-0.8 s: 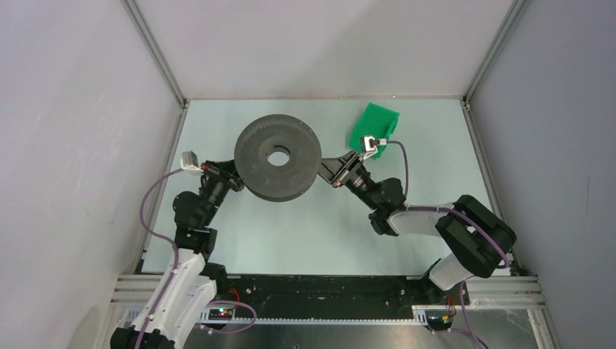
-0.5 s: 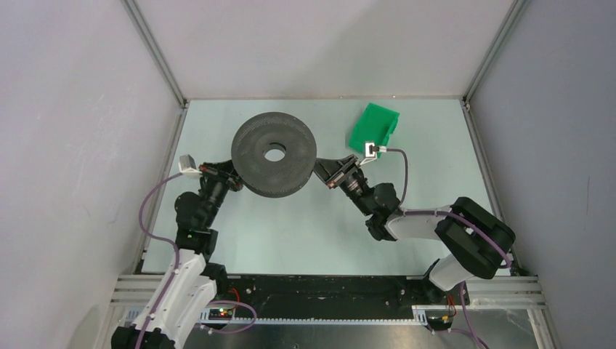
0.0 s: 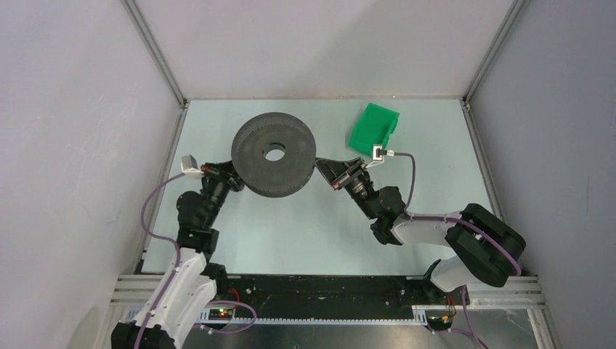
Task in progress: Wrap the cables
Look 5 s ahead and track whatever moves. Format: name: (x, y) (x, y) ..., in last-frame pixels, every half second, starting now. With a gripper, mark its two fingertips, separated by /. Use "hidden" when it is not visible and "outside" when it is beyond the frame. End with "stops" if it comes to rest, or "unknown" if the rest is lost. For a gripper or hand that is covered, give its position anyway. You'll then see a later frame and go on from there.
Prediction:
dark gray cable spool: (273, 154) (274, 157) (272, 154) (271, 153) (272, 153) (273, 154) (274, 154) (275, 153) (287, 158) (302, 167) (308, 179)
robot's left gripper: (252, 153)/(252, 153) (252, 155)/(252, 155) (249, 153)/(249, 153) (250, 154)/(250, 154) (251, 154)/(251, 154) (251, 155)/(251, 155) (252, 155)/(252, 155) (253, 153)/(253, 153) (264, 154)/(264, 154) (281, 158)/(281, 158) (291, 170)/(291, 170)
robot's right gripper: (314, 157)/(314, 157) (312, 159)/(312, 159) (290, 162)/(290, 162) (301, 157)/(301, 157) (295, 158)/(295, 158) (300, 161)/(301, 161) (306, 161)/(308, 162) (319, 165)/(322, 165) (369, 166)/(373, 166) (380, 170)/(385, 170) (374, 174)/(379, 174)

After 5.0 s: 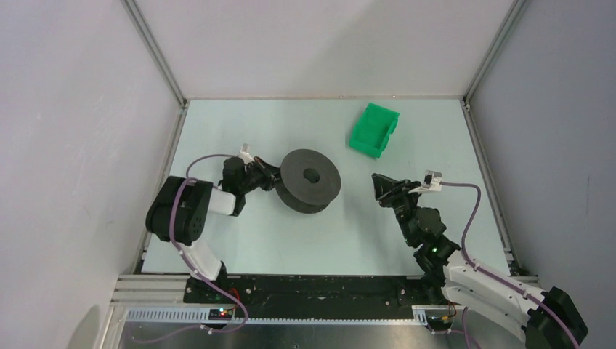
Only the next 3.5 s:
robot's left gripper: (291, 171)/(291, 171) (292, 173)/(292, 172) (287, 172)/(288, 168) (280, 173)/(282, 169) (272, 175)/(274, 170) (257, 175)/(260, 170) (228, 149)/(248, 148) (234, 169)/(256, 177)
robot's right gripper: (374, 174)/(379, 174) (373, 175)/(377, 176) (373, 175)/(377, 176) (374, 176)/(379, 177) (375, 177)/(379, 178) (382, 180)/(387, 181) (381, 182)/(402, 182) (378, 181)/(402, 179)

